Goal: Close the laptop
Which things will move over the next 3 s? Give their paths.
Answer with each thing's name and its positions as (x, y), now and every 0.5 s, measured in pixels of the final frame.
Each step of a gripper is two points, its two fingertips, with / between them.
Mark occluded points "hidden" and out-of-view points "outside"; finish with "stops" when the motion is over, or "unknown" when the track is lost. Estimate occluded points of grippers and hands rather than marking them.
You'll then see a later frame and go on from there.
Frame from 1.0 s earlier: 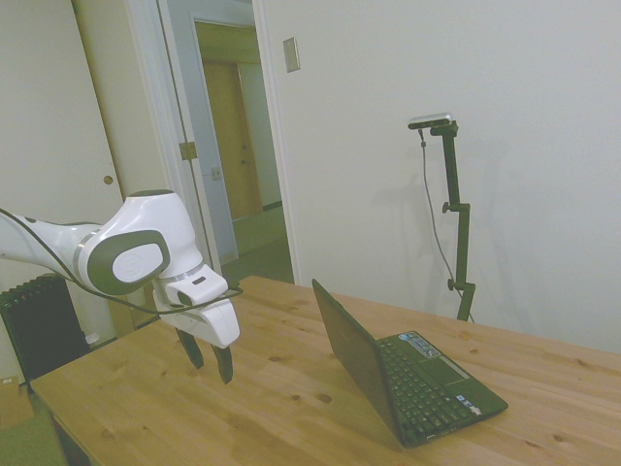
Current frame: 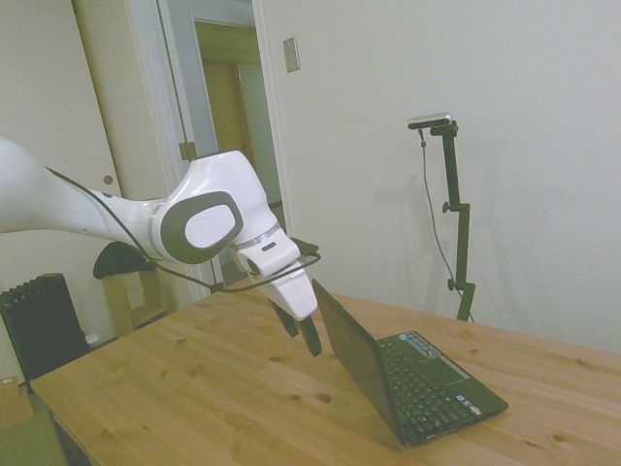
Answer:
black laptop: (400, 373) (400, 373) (400, 373) (400, 373) (400, 373) (405, 372) (416, 373)
gripper: (313, 349)/(292, 332) (336, 347)/(320, 327) (336, 341)/(321, 324) (333, 334)/(324, 323) (337, 327)/(336, 324) (364, 334)/(364, 334) (420, 350)/(420, 350)

